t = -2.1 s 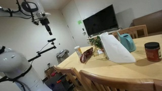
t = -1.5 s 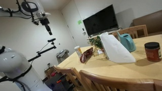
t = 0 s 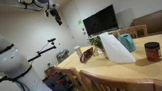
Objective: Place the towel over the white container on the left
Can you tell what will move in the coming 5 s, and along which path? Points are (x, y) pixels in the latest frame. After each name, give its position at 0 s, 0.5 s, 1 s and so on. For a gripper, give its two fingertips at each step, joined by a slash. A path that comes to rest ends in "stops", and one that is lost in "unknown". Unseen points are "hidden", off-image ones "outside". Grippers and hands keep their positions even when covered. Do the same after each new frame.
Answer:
gripper: (62, 24)/(61, 25) (65, 26)/(62, 28) (66, 27)/(63, 30) (69, 30)/(65, 33) (75, 36)/(71, 38) (78, 39)/(73, 41) (79, 42)/(74, 43) (80, 43)/(75, 44) (81, 43)/(76, 44) (84, 47)/(80, 47) (85, 49)/(81, 49)

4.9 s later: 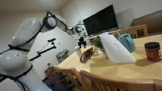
gripper: (85, 48)/(81, 48) (86, 49)/(82, 49) (86, 50)/(82, 50) (86, 51)/(82, 51) (86, 51)/(82, 51) (85, 52)/(83, 52) (85, 52)/(83, 52) (88, 49)/(85, 48) (89, 48)/(85, 48) (89, 49)/(85, 48) (89, 50)/(86, 50)

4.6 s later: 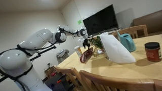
red plaid towel: (87, 55) (87, 55) (87, 54) (87, 53) (87, 51) (88, 48) (87, 48) (89, 51) (89, 53) stops
gripper: (89, 49)/(85, 49) (89, 51)/(86, 50) (88, 51)/(86, 51) (88, 51)/(88, 51) (88, 46)/(88, 46) (88, 42)/(88, 42) (86, 42)/(86, 42) (87, 45)/(87, 45) (88, 49)/(88, 49) (90, 49)/(87, 50) (90, 48)/(86, 48)

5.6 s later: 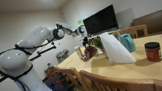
red plaid towel: (89, 53) (89, 53) (89, 53) (89, 50) (88, 48) (87, 46) (87, 47) (88, 51) (89, 52) stops
gripper: (90, 47)/(86, 48) (89, 48)/(87, 48) (88, 48)/(88, 48) (87, 43)/(87, 43) (85, 36)/(85, 36) (85, 36)/(84, 36) (85, 38)/(85, 38) (87, 44)/(87, 44) (88, 49)/(87, 49) (88, 49)/(86, 49) (90, 47)/(86, 48)

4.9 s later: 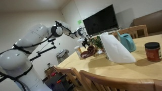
red plaid towel: (89, 52) (89, 52) (89, 52) (89, 52) (89, 52) (88, 49) (87, 48) (87, 47) (87, 46) (87, 46) (88, 43)
gripper: (89, 48)/(86, 48) (90, 47)/(85, 48) (90, 48)/(86, 48) (89, 47)/(88, 47) (88, 45)/(88, 45) (86, 39)/(85, 39) (84, 37)/(84, 37) (83, 35)/(83, 35) (83, 34)/(82, 34) (83, 35)/(83, 35) (83, 29)/(83, 29)

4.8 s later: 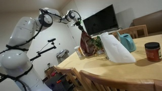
red plaid towel: (87, 45) (88, 39) (86, 39) (83, 39) (81, 39) (80, 40) (79, 40) (73, 41) (70, 41) (69, 41) (73, 40)
gripper: (83, 32)/(83, 32) (82, 26)/(82, 26) (79, 22)/(79, 22) (76, 23)/(76, 23) (73, 26)/(73, 26) (72, 27)/(72, 27) (71, 28)/(71, 28) (65, 29)/(65, 29) (61, 28)/(61, 28) (63, 25)/(63, 25) (68, 25)/(68, 25)

